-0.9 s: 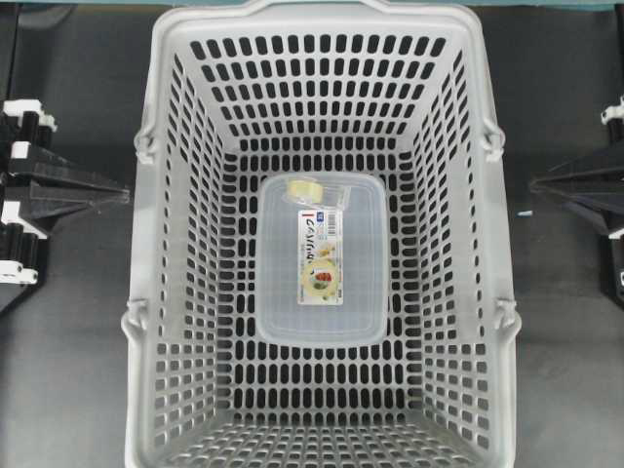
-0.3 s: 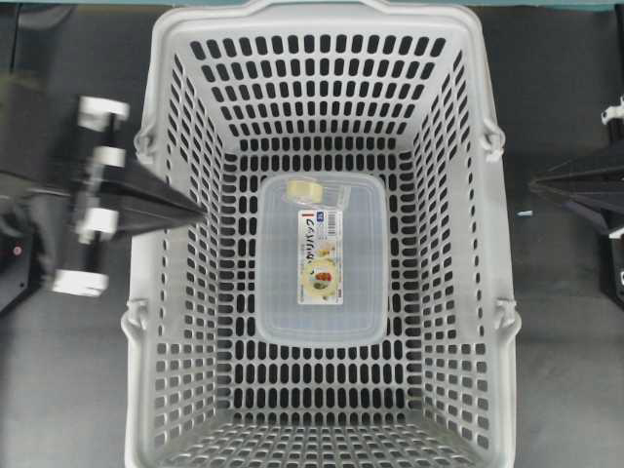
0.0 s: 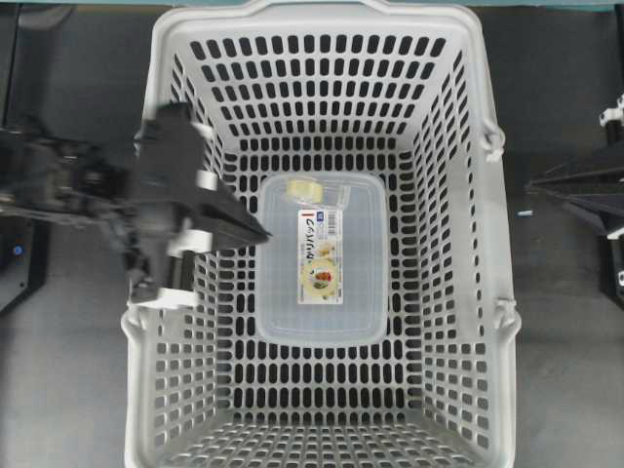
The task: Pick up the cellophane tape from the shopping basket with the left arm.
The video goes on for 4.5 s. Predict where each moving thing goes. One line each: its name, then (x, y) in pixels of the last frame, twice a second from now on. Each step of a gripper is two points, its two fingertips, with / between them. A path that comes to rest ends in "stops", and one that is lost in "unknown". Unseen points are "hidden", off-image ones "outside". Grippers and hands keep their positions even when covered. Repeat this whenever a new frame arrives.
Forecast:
yellowish cellophane tape roll: (320, 278) (320, 278) (320, 278) (320, 278) (322, 276) (330, 267) (327, 250) (327, 248) (327, 247) (321, 246)
robot's left gripper: (273, 235)/(272, 242) (305, 231)/(301, 265) (323, 233)/(316, 301) (328, 246)/(319, 312) (325, 260)/(320, 299) (335, 238)/(330, 284) (332, 221)/(326, 270) (332, 218)/(327, 268) (334, 218)/(329, 268) (326, 216)/(321, 266)
robot's right gripper: (557, 182)/(557, 166) (561, 222)/(555, 133) (560, 223)/(554, 136) (560, 222)/(555, 136) stops

